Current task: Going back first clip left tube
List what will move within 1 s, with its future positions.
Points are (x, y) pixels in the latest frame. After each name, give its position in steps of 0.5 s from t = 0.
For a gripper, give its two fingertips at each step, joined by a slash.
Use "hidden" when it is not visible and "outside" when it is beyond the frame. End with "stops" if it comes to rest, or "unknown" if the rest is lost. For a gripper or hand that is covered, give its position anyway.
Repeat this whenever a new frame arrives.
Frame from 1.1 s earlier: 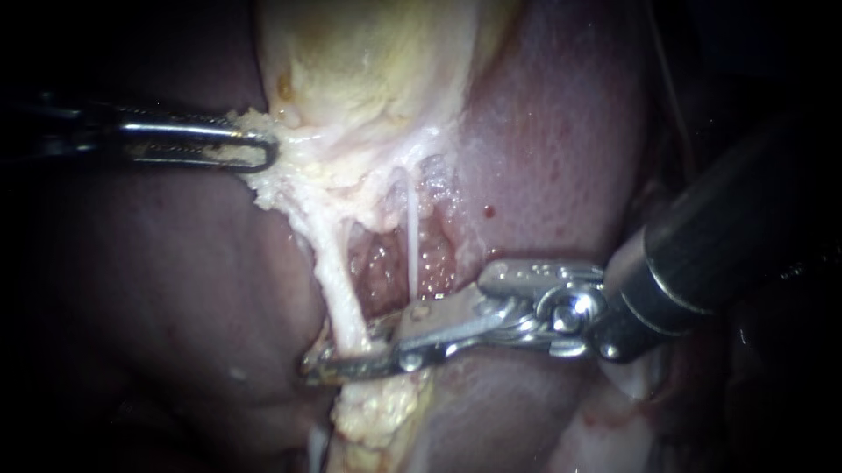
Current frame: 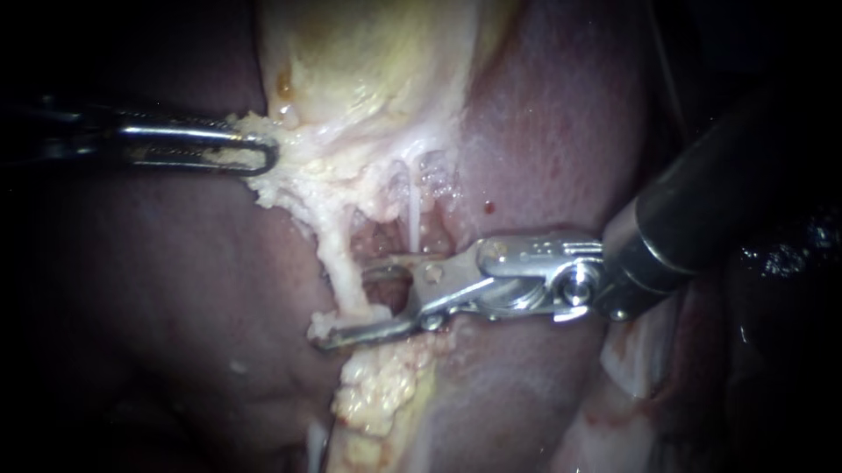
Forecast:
right gripper: (353, 275)/(317, 344) (430, 263)/(435, 344) (504, 229)/(508, 314)

